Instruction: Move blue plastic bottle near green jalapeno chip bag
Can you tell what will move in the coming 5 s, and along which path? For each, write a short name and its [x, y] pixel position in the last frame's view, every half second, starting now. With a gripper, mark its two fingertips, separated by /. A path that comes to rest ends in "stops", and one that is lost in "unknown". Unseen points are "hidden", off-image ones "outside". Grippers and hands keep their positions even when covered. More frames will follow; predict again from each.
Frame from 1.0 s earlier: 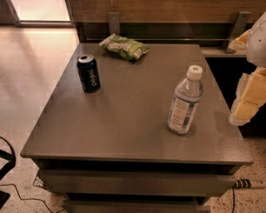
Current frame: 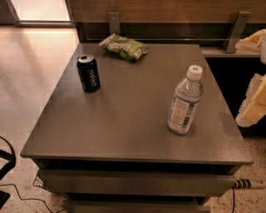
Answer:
clear plastic bottle with blue label: [185, 102] [185, 102] [185, 102] [185, 102] [185, 102] [185, 102] [185, 102] [185, 102] [184, 102] [183, 102] [185, 88]
robot gripper: [237, 46]/[239, 123] [246, 50]/[245, 128] [244, 55]/[240, 130] [237, 61]/[231, 129] [224, 68]/[221, 130] [210, 73]/[210, 130] [199, 76]/[198, 128] [192, 82]/[189, 123] [188, 89]/[183, 111] [187, 89]/[182, 111] [188, 77]/[183, 97]

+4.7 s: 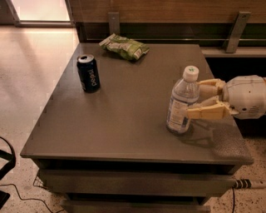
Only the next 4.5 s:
clear plastic bottle with blue label: [183, 102] [186, 82] [190, 61] [188, 38] [182, 27] [179, 26] [173, 31] [166, 38] [163, 40] [163, 40]
robot gripper: [187, 89]/[182, 111] [189, 70]/[184, 90] [191, 51]/[186, 69] [188, 29]/[183, 44] [182, 19]/[177, 31] [178, 19]/[174, 30] [172, 24]/[168, 34] [165, 33]/[161, 41] [162, 35]/[158, 43] [162, 35]/[157, 43]

